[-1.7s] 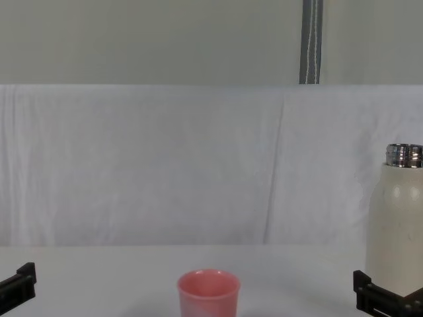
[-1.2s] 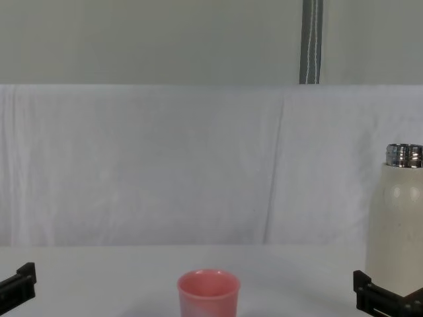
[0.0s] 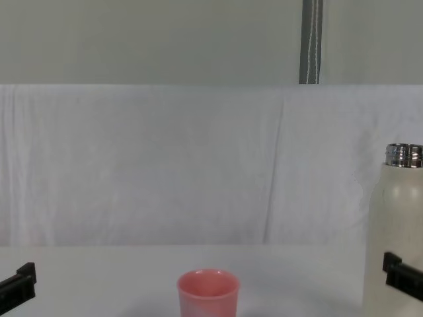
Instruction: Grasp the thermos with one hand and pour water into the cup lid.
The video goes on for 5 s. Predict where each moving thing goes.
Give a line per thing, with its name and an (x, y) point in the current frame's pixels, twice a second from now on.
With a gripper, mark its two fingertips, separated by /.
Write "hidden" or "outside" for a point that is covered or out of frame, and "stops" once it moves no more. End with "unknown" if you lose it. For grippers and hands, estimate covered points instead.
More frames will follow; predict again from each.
cream thermos with steel neck: (399, 242) (399, 242) (399, 242) (400, 242) (400, 241) (401, 240) (405, 238) (404, 224) (393, 202) (377, 180) (339, 203)
right gripper: (387, 261)/(422, 246) (386, 238)/(422, 226) (380, 232)/(422, 220) (376, 230)/(422, 218) (372, 230)/(422, 218) (370, 229)/(422, 217) (373, 227)/(422, 215) (373, 213)/(422, 201) (360, 197)/(416, 178) (344, 186)/(400, 153) (306, 217)/(350, 166)

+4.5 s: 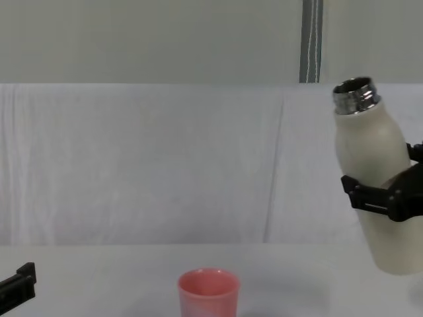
cream thermos with steel neck: (379, 178) (341, 202) (312, 230) (304, 240) (298, 242) (299, 243) (301, 244) (303, 244) (302, 241) (300, 242) (303, 239)
right gripper: (346, 184)/(403, 153) (309, 215)/(353, 166) (285, 253)/(315, 192) (280, 264)/(304, 201) (275, 266)/(296, 203) (278, 268)/(295, 205) (281, 271)/(295, 207) (285, 273)/(294, 209) (285, 271)/(292, 206) (283, 272)/(288, 208) (287, 269)/(291, 205)

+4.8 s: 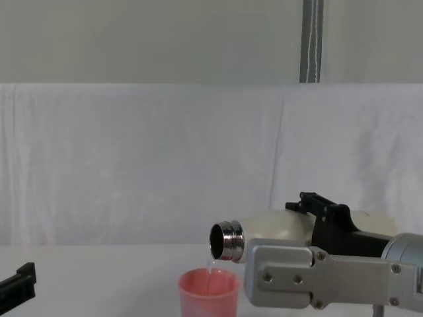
cream thermos with steel neck: (301, 240) (306, 235) (307, 236) (306, 235) (304, 234) (305, 233) (303, 227) (302, 216) (314, 198) (340, 196) (369, 206)
right gripper: (286, 271)/(290, 206) (289, 266)/(293, 201) (290, 267)/(294, 202) (289, 266)/(292, 202) (289, 265)/(290, 201) (289, 264)/(291, 200) (286, 257)/(292, 193) (282, 242)/(299, 179) (286, 216)/(319, 159) (307, 205)/(351, 160) (336, 206)/(386, 177)

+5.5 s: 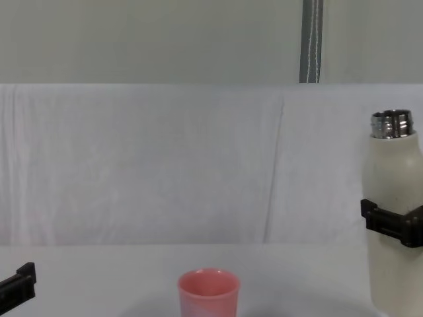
cream thermos with steel neck: (398, 217) (406, 226) (412, 234) (412, 236) (412, 238) stops
right gripper: (365, 207)/(421, 193) (374, 216)/(422, 203) (382, 223)/(422, 212) (382, 225)/(422, 214) (382, 227)/(422, 216) (382, 228)/(422, 217) (382, 228)/(422, 216) (382, 228)/(422, 216) (383, 229)/(422, 217) (385, 230)/(422, 218) (388, 238)/(422, 225)

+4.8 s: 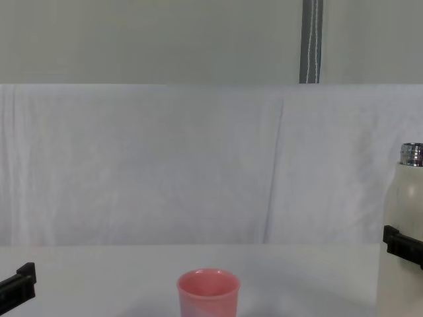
right gripper: (387, 234)/(422, 221) (389, 244)/(422, 231) (401, 257)/(422, 242) (406, 283)/(422, 266) (393, 308)/(422, 289) (371, 315)/(422, 295) (358, 316)/(412, 297) (345, 316)/(401, 299) (338, 316)/(395, 300) stops

